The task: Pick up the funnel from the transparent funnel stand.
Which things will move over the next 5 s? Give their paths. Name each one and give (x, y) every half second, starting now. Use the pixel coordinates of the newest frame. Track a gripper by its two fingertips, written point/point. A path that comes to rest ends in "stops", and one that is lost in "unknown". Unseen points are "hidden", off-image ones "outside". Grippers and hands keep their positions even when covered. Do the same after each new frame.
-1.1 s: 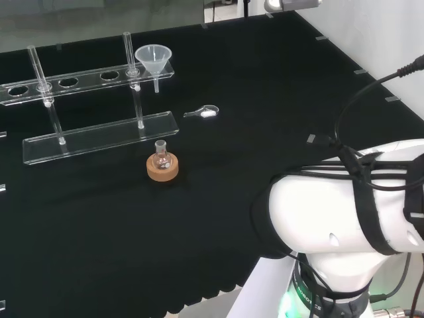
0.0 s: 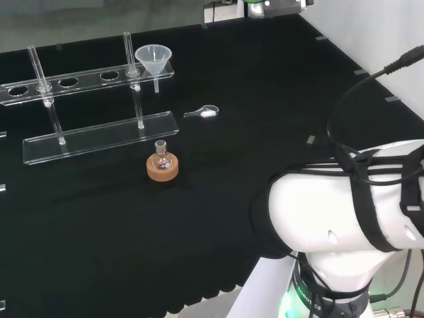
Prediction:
robot gripper: outside outside outside (158, 16)/(156, 10) (147, 35)/(146, 29) (138, 52)/(138, 45) (138, 59)/(141, 48) (140, 65)/(144, 47) (143, 68)/(147, 51) (145, 71)/(148, 55) (142, 72)/(146, 57)

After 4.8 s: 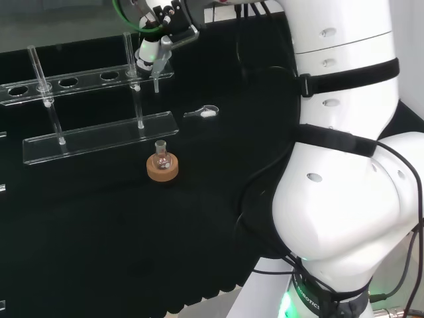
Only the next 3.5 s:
translucent plastic funnel: (154, 62) (155, 61) (155, 62) (154, 63) (154, 64) (154, 64) (156, 59) (153, 42)
robot gripper: (144, 73)/(146, 58) (140, 70)/(145, 56) (142, 69)/(146, 55) (144, 68)/(147, 55) (146, 68)/(148, 56) (147, 72)/(149, 60) (151, 70)/(153, 62) (148, 55)/(150, 48)

